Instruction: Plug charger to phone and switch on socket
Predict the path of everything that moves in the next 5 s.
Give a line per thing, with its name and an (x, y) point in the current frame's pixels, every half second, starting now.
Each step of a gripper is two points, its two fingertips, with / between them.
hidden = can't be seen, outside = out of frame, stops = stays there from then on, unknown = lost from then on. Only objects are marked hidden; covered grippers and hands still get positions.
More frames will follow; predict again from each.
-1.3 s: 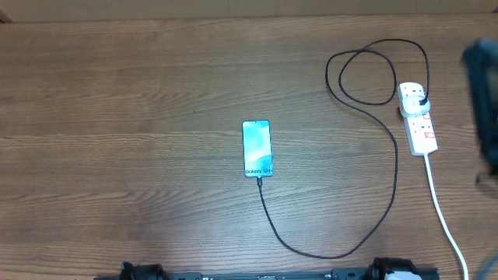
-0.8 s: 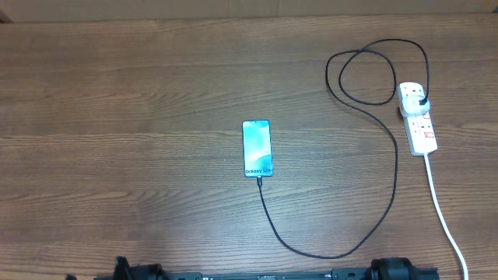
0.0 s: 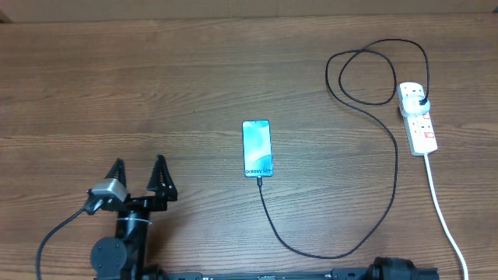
robot's left gripper: (122, 160)/(160, 156) (133, 164)/(169, 160) stops
robot's right gripper: outside outside outside outside outside outside outside (404, 157)/(450, 149) (373, 148)/(412, 147) (365, 151)/(401, 153) (365, 153)/(401, 158)

